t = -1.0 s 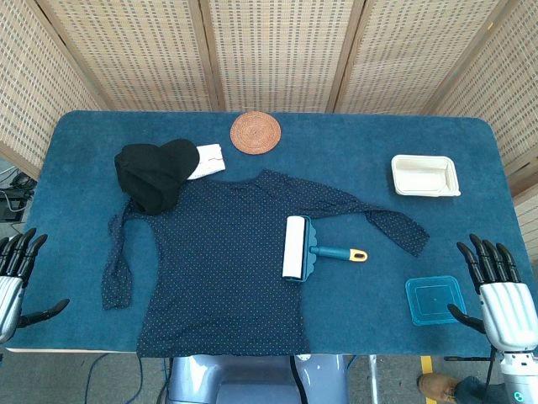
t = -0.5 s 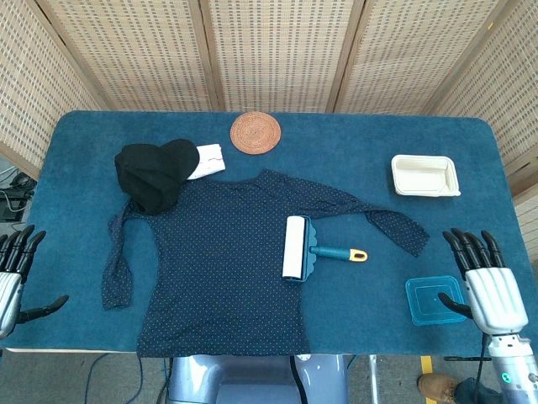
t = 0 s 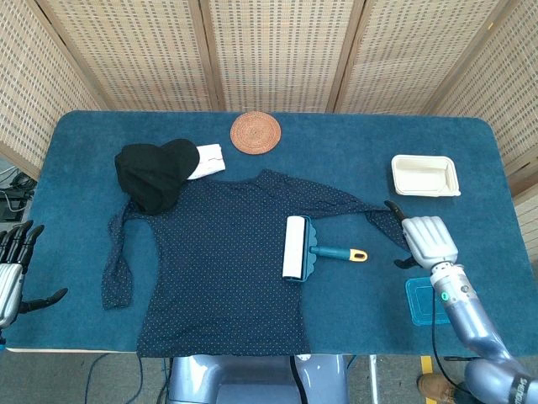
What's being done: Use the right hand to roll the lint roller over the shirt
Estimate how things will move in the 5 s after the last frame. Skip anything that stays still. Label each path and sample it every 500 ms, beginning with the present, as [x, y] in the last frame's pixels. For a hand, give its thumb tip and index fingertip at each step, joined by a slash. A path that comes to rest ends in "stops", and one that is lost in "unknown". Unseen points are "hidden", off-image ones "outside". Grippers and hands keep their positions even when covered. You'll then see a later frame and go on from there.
teal lint roller with white roll: [316, 250] [316, 250] [316, 250] [316, 250] [317, 249] [314, 243] [294, 240] [263, 247] [272, 247] [294, 236] [275, 244]
left robot hand: [67, 290]/[44, 226] [73, 287]/[51, 224] [72, 289]/[52, 225] [71, 288]/[50, 225] [72, 287]/[51, 225] [73, 287]/[53, 224] [74, 286]/[54, 223] [75, 284]/[56, 222] [76, 284]/[58, 222] [78, 285]/[61, 223] [80, 285]/[63, 224]
right robot hand: [394, 262]/[386, 201] [339, 265]/[335, 237] [335, 262]/[331, 238] [331, 264]/[329, 246] [332, 261]/[330, 247] [327, 251]/[323, 237] [302, 239]/[297, 227] [266, 245]/[260, 235] [279, 244]/[271, 235] [301, 234]/[293, 226] [281, 243]/[274, 234]

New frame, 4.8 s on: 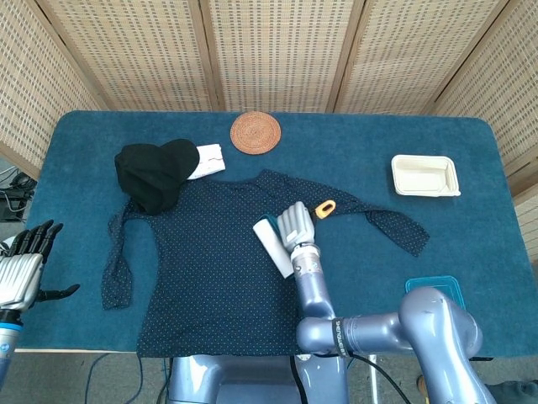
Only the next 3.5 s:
teal lint roller with white roll: [290, 237] [252, 255] [249, 260] [304, 238] [288, 247] [256, 263] [316, 238] [316, 241]
right robot hand: [296, 235]/[288, 226] [260, 254]/[251, 245] [256, 259]/[249, 251] [312, 238]/[305, 228] [296, 247]/[290, 237] [263, 262]/[256, 252] [324, 237]/[318, 227] [326, 241]/[319, 198]

